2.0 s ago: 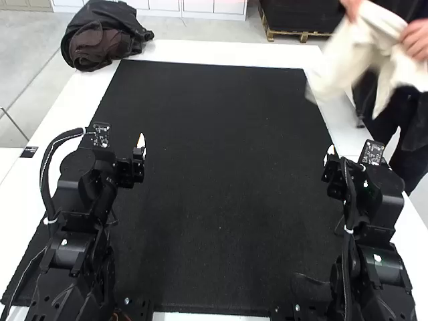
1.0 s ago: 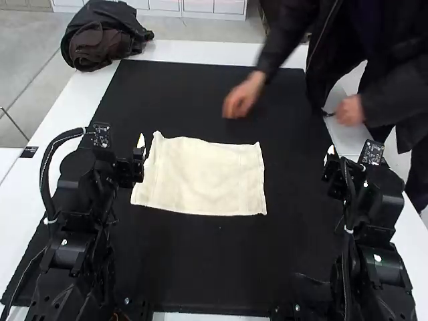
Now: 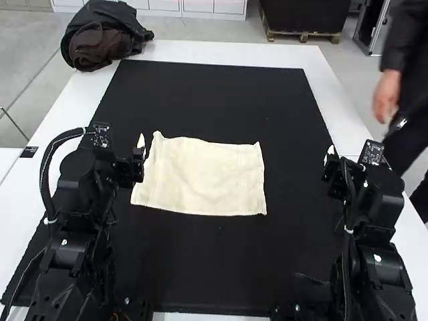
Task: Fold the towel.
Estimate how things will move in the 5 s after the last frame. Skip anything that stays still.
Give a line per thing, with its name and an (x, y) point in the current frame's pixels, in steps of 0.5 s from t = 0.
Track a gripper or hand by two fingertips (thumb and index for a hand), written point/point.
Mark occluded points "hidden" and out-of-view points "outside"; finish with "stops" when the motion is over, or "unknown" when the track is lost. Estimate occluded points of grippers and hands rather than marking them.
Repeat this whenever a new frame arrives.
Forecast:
hand on the left: (392, 116)/(383, 123) (427, 124)/(425, 130) outside outside outside outside outside outside outside outside outside
robot's left gripper: (107, 136)/(141, 137) (108, 136)/(141, 137) (107, 136)/(141, 137) (107, 136)/(141, 137) (108, 136)/(141, 137) (100, 118)/(137, 122) (85, 58)/(127, 63) (110, 105)/(140, 106) (124, 139)/(150, 137) (130, 143)/(154, 141) (132, 142)/(156, 140)
robot's right gripper: (334, 147)/(369, 154) (334, 147)/(369, 154) (334, 147)/(369, 154) (334, 147)/(369, 154) (334, 147)/(367, 158) (330, 139)/(368, 137) (340, 82)/(382, 76) (312, 95)/(340, 98) (283, 131)/(308, 130) (264, 137)/(286, 135) (250, 144)/(271, 141)

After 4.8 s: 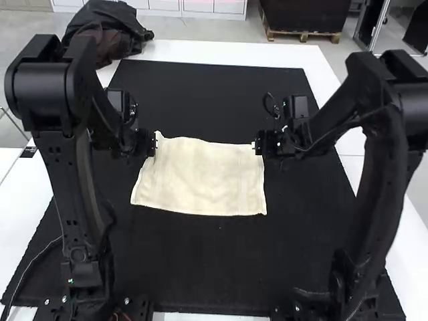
cream towel: (202, 177) (202, 177) (202, 177) (202, 177) (202, 177) (202, 177) (201, 175) (200, 163) (199, 149) (198, 160) (198, 170)
robot's left gripper: (132, 144)/(155, 142) (133, 144)/(157, 141) (139, 145)/(161, 144) (141, 149)/(163, 148) (141, 150)/(160, 150) (141, 149)/(160, 150) (146, 147)/(148, 147) (142, 95)/(142, 95) (143, 109)/(143, 109) (134, 122)/(134, 122) (134, 141)/(134, 141)
robot's right gripper: (254, 142)/(275, 139) (249, 148)/(269, 146) (249, 152)/(269, 149) (249, 152)/(267, 150) (251, 153)/(266, 151) (251, 153)/(266, 151) (261, 151)/(262, 151) (260, 107)/(260, 107) (263, 110)/(263, 110) (260, 134)/(260, 134) (259, 154)/(259, 154)

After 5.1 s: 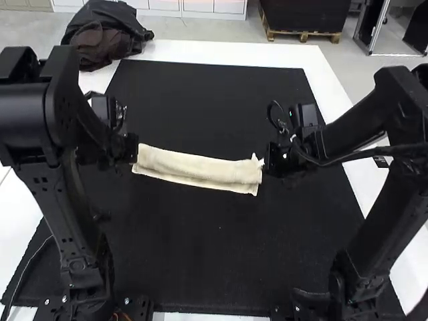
cream towel: (198, 171) (195, 172) (195, 172) (195, 172) (195, 172) (195, 172) (198, 164) (193, 162) (183, 163) (177, 161) (171, 162)
robot's left gripper: (132, 146)/(132, 146) (115, 153)/(142, 152) (105, 148)/(133, 146) (101, 127)/(129, 125) (100, 126)/(129, 123) (99, 124)/(128, 120) (88, 126)/(117, 120) (88, 126)/(117, 121) (87, 125)/(117, 119) (88, 133)/(117, 127) (81, 134)/(111, 127)
robot's right gripper: (260, 160)/(260, 160) (253, 169)/(271, 171) (251, 163)/(272, 164) (247, 167)/(266, 166) (241, 171)/(261, 169) (250, 174)/(250, 174) (253, 155)/(253, 155) (235, 144)/(235, 144) (210, 143)/(210, 143) (185, 136)/(185, 136) (169, 139)/(169, 139)

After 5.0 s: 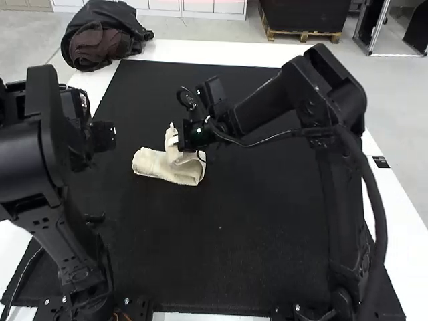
cream towel: (171, 162) (165, 162) (162, 162) stops
robot's left gripper: (81, 134)/(111, 127) (69, 138)/(100, 128) (67, 139)/(98, 129) (68, 140)/(98, 130) (67, 139)/(98, 129) (67, 138)/(98, 128) (68, 141)/(98, 130) (62, 121)/(94, 111) (97, 80)/(127, 72) (107, 57)/(139, 50) (78, 14)/(119, 6)
robot's right gripper: (169, 139)/(169, 139) (150, 140)/(150, 140) (138, 141)/(145, 141) (127, 119)/(146, 118) (154, 119)/(154, 119) (151, 133)/(151, 133) (151, 156)/(151, 156) (148, 132)/(148, 132) (188, 27)/(188, 27) outside outside

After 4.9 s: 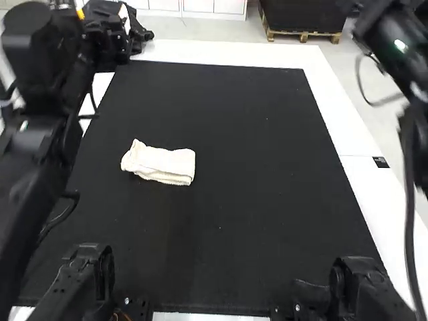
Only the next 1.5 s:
robot's left gripper: (85, 16)/(124, 9) (55, 12)/(101, 4) (56, 43)/(104, 39) (88, 102)/(127, 103)
robot's right gripper: outside outside (390, 34)/outside (348, 108)/(387, 118)

